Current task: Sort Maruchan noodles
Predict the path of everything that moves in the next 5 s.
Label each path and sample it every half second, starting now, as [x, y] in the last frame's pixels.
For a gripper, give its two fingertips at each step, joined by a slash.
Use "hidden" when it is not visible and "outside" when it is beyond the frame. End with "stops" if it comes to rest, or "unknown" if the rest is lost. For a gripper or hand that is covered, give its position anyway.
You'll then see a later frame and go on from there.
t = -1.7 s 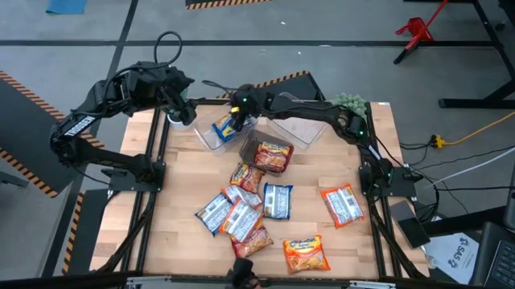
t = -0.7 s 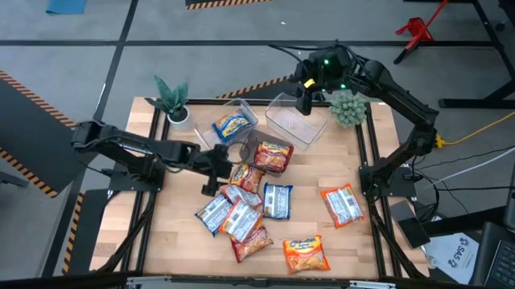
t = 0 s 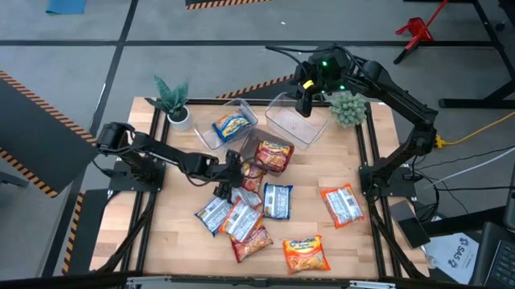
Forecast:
dark red noodle packet: [249, 177] [251, 177] [252, 176] [250, 163] [251, 133] [252, 133] [253, 137] [252, 139] stops
robot's left gripper: [242, 167]/[237, 182] [245, 172]/[242, 181] [244, 176]/[243, 182] [239, 161]/[239, 167] [242, 137]/[246, 140] [245, 140]/[250, 142] [246, 143]/[251, 145] [247, 146]/[252, 148] [244, 142]/[253, 145] [245, 144]/[251, 151] [240, 152]/[243, 161]
robot's right gripper: [286, 95]/[289, 85] [287, 96]/[290, 86] [288, 97]/[291, 87] [288, 99]/[290, 89] [288, 99]/[291, 89] [289, 98]/[292, 89] [289, 98]/[292, 88] [289, 98]/[292, 89] [290, 105]/[292, 96] [303, 130]/[304, 122] [318, 176]/[318, 166]

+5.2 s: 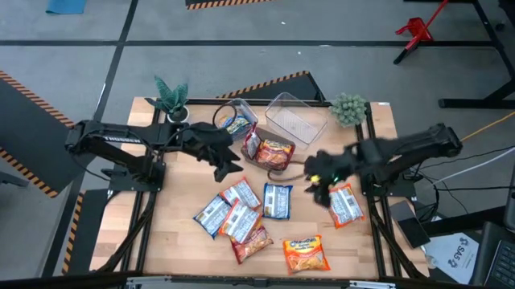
blue noodle packet: [278, 201] [278, 201] [278, 201] [278, 201] [276, 202] [275, 203] [274, 203] [273, 198] [272, 191] [276, 176] [280, 168]
robot's left gripper: [240, 160]/[243, 169] [240, 169]/[243, 179] [246, 174]/[250, 182] [252, 186]/[256, 193] [253, 192]/[256, 200] [253, 191]/[257, 198] [253, 191]/[257, 199] [256, 188]/[258, 194] [255, 168]/[256, 172] [257, 160]/[258, 163] [257, 152]/[259, 155]
robot's right gripper: [303, 191]/[305, 181] [290, 190]/[296, 189] [287, 194]/[293, 193] [282, 194]/[291, 194] [277, 195]/[286, 194] [275, 195]/[283, 194] [279, 195]/[280, 195] [278, 194]/[278, 194] [276, 181]/[276, 181] [284, 164]/[284, 164] [289, 157]/[289, 157]

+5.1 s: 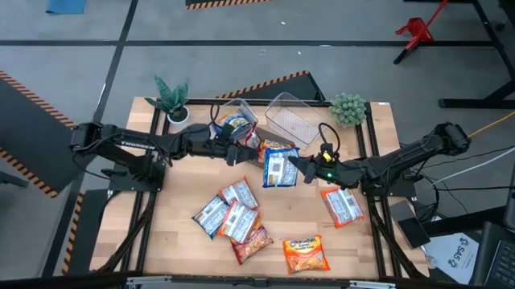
blue noodle packet: [281, 167] [278, 160] [275, 153] [264, 155] [262, 152] [262, 151] [261, 149] [245, 130] [226, 118] [218, 120] [214, 124]
robot's left gripper: [257, 151]/[259, 154] [259, 150]/[262, 154] [260, 146]/[263, 152] [260, 146]/[264, 152] [261, 149]/[263, 154] [261, 150]/[263, 153] [261, 149]/[262, 152] [247, 130]/[250, 133] [220, 119]/[226, 122] [210, 116]/[217, 119] [210, 129]/[216, 128]
robot's right gripper: [289, 157]/[289, 157] [286, 150]/[286, 150] [284, 143]/[284, 143] [270, 146]/[270, 146] [268, 141]/[269, 141] [268, 141]/[269, 141] [268, 143]/[271, 140] [279, 141]/[282, 137] stops

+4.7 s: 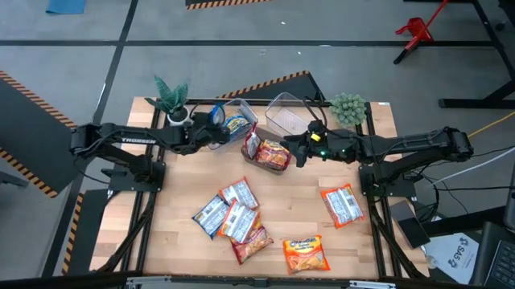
blue noodle packet: [216, 121] [213, 127] [210, 132] [207, 135] stops
blue noodle packet: [213, 216] [213, 216] [213, 216] [213, 216] [213, 216] [213, 216] [213, 216] [213, 216] [216, 218] [220, 220] [224, 223]
robot's left gripper: [213, 123]/[220, 124] [211, 132]/[217, 130] [202, 136]/[208, 133] [203, 140]/[211, 135] [204, 142]/[214, 135] [203, 134]/[213, 127] [208, 151]/[216, 152] [198, 178]/[207, 184] [201, 200]/[209, 203] [206, 208]/[215, 211] [215, 214]/[221, 216]
robot's right gripper: [281, 142]/[284, 138] [281, 142]/[285, 138] [281, 142]/[285, 137] [281, 143]/[285, 138] [282, 142]/[286, 137] [283, 142]/[287, 136] [281, 145]/[286, 140] [267, 167]/[270, 161] [265, 169]/[268, 164] [265, 172]/[268, 166] [266, 179]/[268, 173]

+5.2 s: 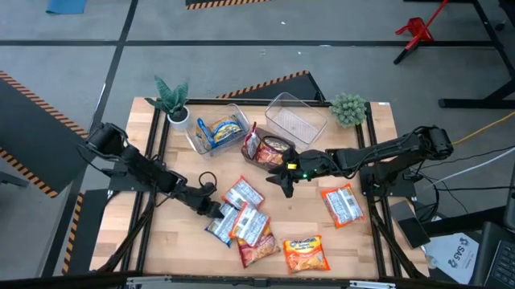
blue noodle packet: [225, 224] [229, 225] [232, 220] [237, 205] [238, 173] [229, 134] [227, 123] [223, 120] [218, 117] [214, 115] [212, 117]
orange noodle packet with white label: [249, 225] [253, 226] [256, 225] [260, 222] stops
robot's left gripper: [218, 216]/[223, 217] [224, 216]/[224, 216] [228, 210]/[228, 210] [232, 198]/[232, 198] [232, 172]/[232, 172] [221, 130]/[221, 130] [223, 124]/[223, 124] [213, 113]/[213, 113] [214, 114]/[214, 114] [211, 105]/[211, 105] [209, 106]/[209, 106]

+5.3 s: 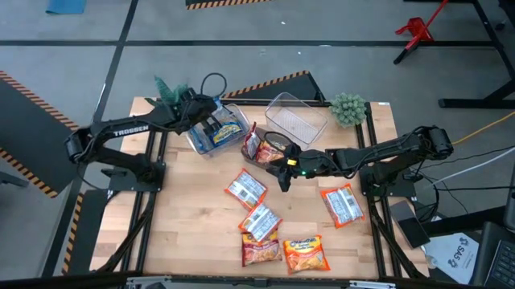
blue noodle packet: [212, 118] [214, 128] [214, 130] [215, 132] [216, 131] stops
orange and yellow noodle packet: [306, 254] [306, 254] [306, 254] [306, 254] [306, 254] [306, 254] [306, 254] [305, 254] [304, 254] [303, 254] [290, 238]
robot's left gripper: [209, 106]/[209, 106] [210, 109]/[210, 109] [222, 125]/[222, 125] [229, 137]/[230, 140] [227, 130]/[231, 136] [232, 130]/[234, 136] [230, 161]/[232, 168] [235, 182]/[237, 189] [241, 187]/[243, 194] stops
robot's right gripper: [266, 169]/[270, 164] [266, 169]/[270, 164] [266, 169]/[270, 164] [266, 170]/[269, 165] [266, 172]/[269, 166] [280, 191]/[282, 184] [304, 229]/[304, 221] [327, 263]/[329, 255] [316, 263]/[323, 258] [305, 253]/[319, 248] [292, 233]/[301, 229]

